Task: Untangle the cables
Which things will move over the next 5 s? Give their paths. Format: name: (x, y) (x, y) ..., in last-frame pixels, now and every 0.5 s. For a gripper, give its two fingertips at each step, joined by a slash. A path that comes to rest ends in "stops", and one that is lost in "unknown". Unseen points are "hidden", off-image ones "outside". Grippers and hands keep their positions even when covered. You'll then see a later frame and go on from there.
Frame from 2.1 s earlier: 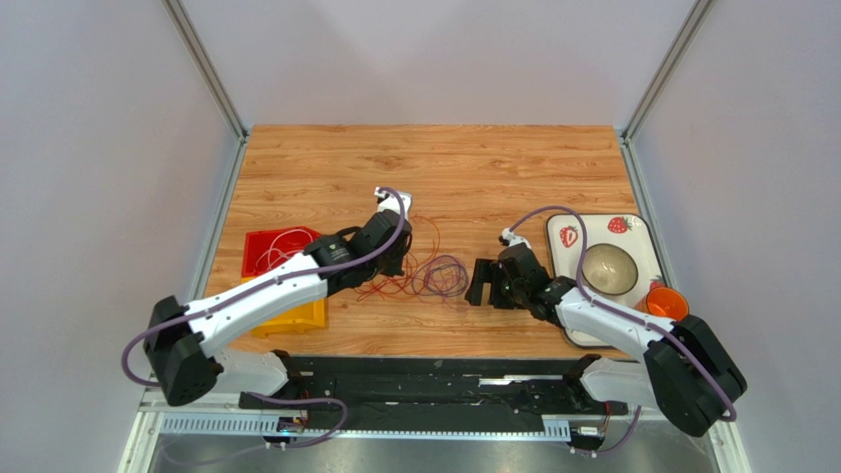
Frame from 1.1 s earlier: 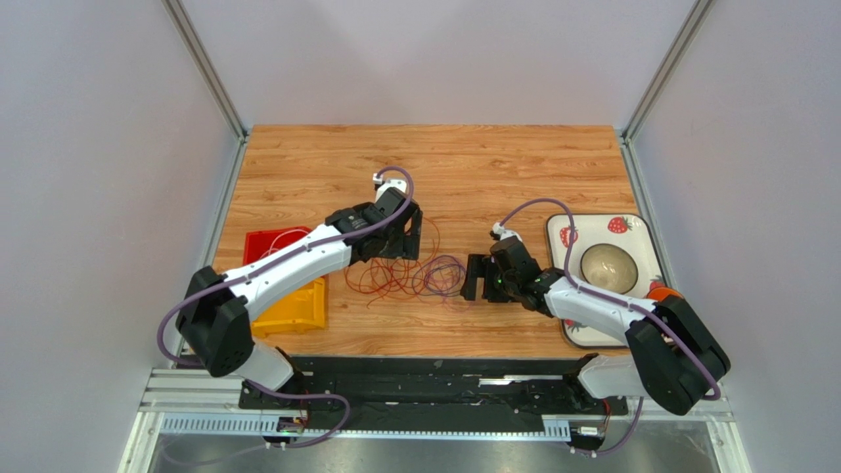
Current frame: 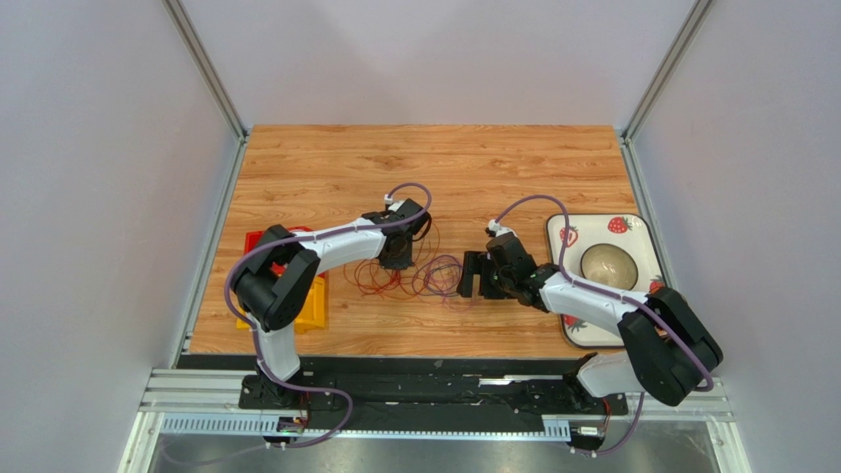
red cable: (394, 275) (394, 249) (381, 200) (345, 168) (308, 187) (274, 219) (269, 239) (276, 281) (282, 293) stops
robot's left gripper: (398, 267)/(398, 267) (396, 252)/(396, 252) (373, 162)/(373, 162) (339, 148)/(339, 148) (287, 166)/(287, 166) (244, 205)/(244, 205) (241, 215)/(241, 215) (267, 276)/(267, 276) (271, 288)/(271, 288) stops

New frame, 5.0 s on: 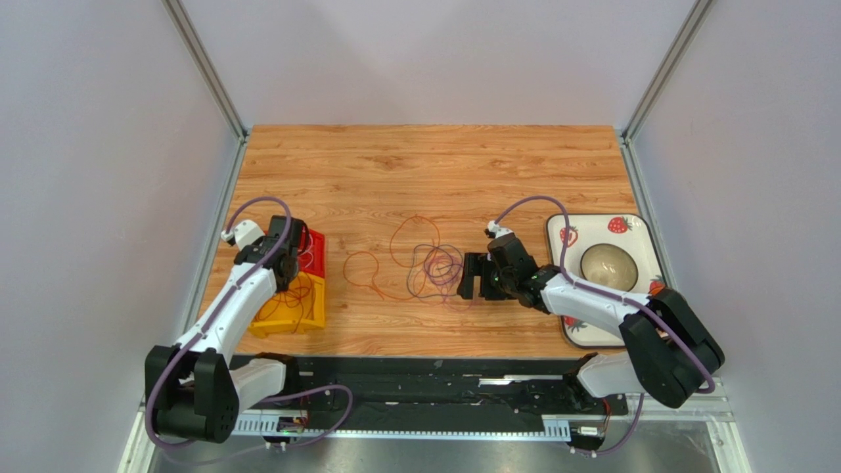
robot's left gripper: (271, 283)/(271, 283) (262, 297)/(280, 279) (252, 281)/(270, 264) (268, 269)/(279, 260) (274, 259)/(274, 259) (263, 281)/(276, 270) (263, 271)/(284, 255) (274, 263)/(274, 263) (272, 281)/(272, 281) (285, 293)/(285, 293) (280, 271)/(287, 267)

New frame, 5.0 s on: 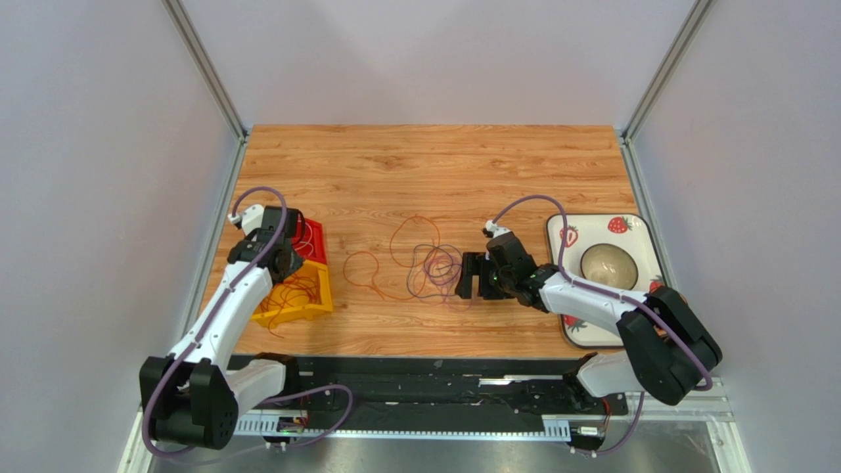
dark purple cable: (435, 269) (435, 269) (435, 269) (435, 269) (438, 269) (430, 261) (414, 252) (409, 267) stops
robot's left gripper: (279, 272)/(287, 266) (271, 265)/(287, 254) (306, 253)/(325, 248) (376, 272)/(393, 273) (403, 274)/(416, 276) (408, 263)/(408, 263) (372, 218)/(398, 220) (387, 251)/(409, 256) (439, 265)/(460, 280) (450, 269)/(468, 287) (452, 266)/(465, 280)
robot's right gripper: (456, 292)/(484, 291) (456, 292)/(484, 291) (455, 291)/(483, 291) (462, 293)/(490, 294) (468, 296)/(496, 297) (467, 295)/(495, 296) (467, 295)/(495, 296) (467, 295)/(495, 296) (486, 291)/(513, 299) stops

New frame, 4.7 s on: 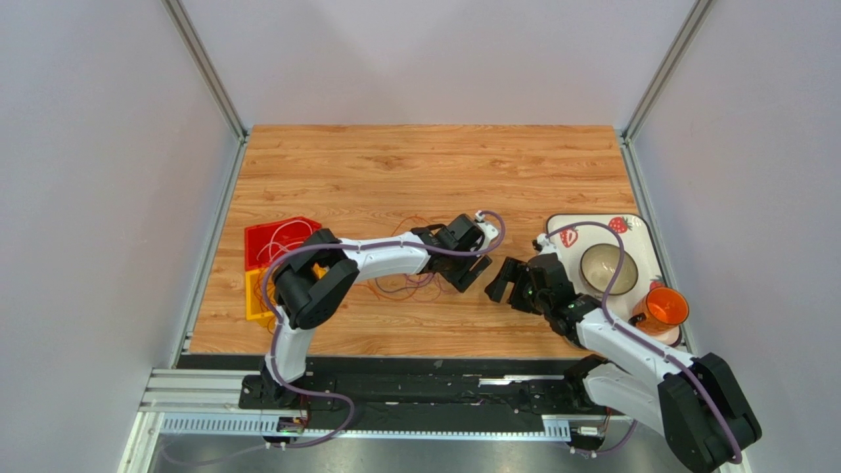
pink cable: (432, 272) (432, 272) (437, 258) (436, 203) (415, 165) (424, 170) (419, 170) (409, 161) (406, 160) (398, 153) (344, 117)
dark purple cable: (409, 268) (409, 268) (408, 264) (420, 240) (418, 234) (422, 241) (417, 246) (409, 243) (407, 243) (406, 242) (423, 264)
robot's left gripper: (450, 267)/(468, 284) (457, 272)/(457, 273) (448, 263)/(448, 263) (456, 139)/(456, 139) (409, 97)/(409, 97) (442, 118)/(442, 118) (423, 103)/(423, 103) (409, 100)/(409, 100) (408, 102)/(408, 102) (391, 87)/(391, 87) (297, 28)/(297, 28)
robot's right gripper: (486, 290)/(513, 298) (486, 289)/(512, 297) (485, 289)/(512, 297) (485, 288)/(512, 296) (485, 289)/(511, 297) (459, 291)/(483, 288) (417, 275)/(444, 261) (385, 261)/(414, 247) (381, 255)/(399, 246) (401, 266)/(401, 266) (439, 282)/(439, 282)

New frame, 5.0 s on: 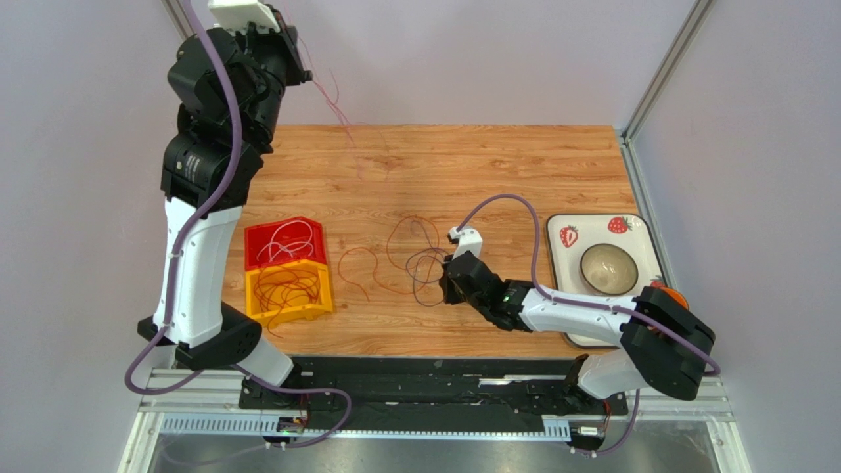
pink cable: (339, 113) (267, 134) (291, 171) (274, 203) (267, 190) (248, 193) (236, 184) (249, 193) (269, 209) (269, 227) (276, 237)
robot's left gripper: (292, 27)/(292, 27) (243, 42)/(243, 42) (251, 97)/(251, 97) (251, 113)/(251, 113) (212, 87)/(212, 87) (195, 74)/(195, 74) (171, 62)/(171, 62) (202, 84)/(202, 84) (226, 106)/(226, 106) (214, 121)/(214, 121) (242, 139)/(242, 139)
robot's right gripper: (441, 282)/(441, 282) (463, 278)/(463, 278) stops

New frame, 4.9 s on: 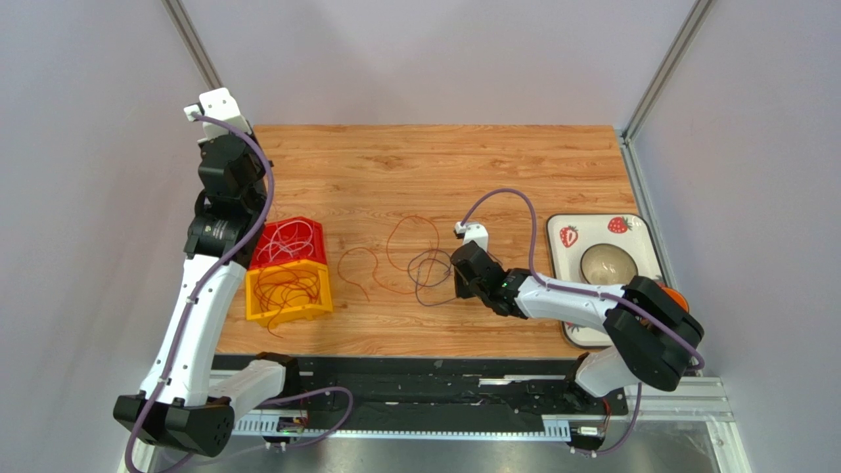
robot's left gripper: (239, 137)/(239, 137) (264, 171)/(264, 171) (266, 176)/(266, 176) (265, 213)/(265, 213) (270, 225)/(270, 225) (269, 217)/(269, 217) (261, 184)/(261, 184) (269, 218)/(269, 218) (273, 232)/(273, 232) (281, 232)/(286, 226) (273, 234)/(273, 234)

